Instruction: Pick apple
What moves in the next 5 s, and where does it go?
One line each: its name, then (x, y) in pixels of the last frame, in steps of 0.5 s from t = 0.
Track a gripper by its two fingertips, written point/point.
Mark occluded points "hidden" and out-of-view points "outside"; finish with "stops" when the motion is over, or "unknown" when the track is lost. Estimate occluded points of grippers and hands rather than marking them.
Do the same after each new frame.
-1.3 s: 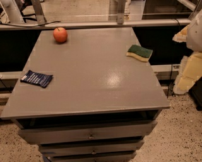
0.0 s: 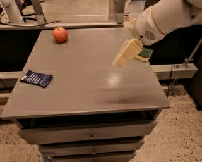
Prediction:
robot gripper: (115, 65)/(125, 26) (99, 61)/(112, 25) (92, 57)/(107, 22) (81, 51)/(98, 19) (73, 45)/(90, 16) (68, 42)/(85, 17) (63, 40)/(79, 18) (56, 40)/(72, 19) (53, 41)/(67, 23) (52, 41)/(63, 25) (53, 37)/(62, 24)

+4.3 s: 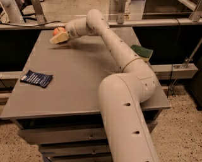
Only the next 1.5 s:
red apple: (60, 35) (61, 33) (61, 31) (62, 30)
robot gripper: (51, 42)/(64, 25) (53, 38)/(63, 24) (54, 35)/(62, 23) (54, 32)/(61, 22)

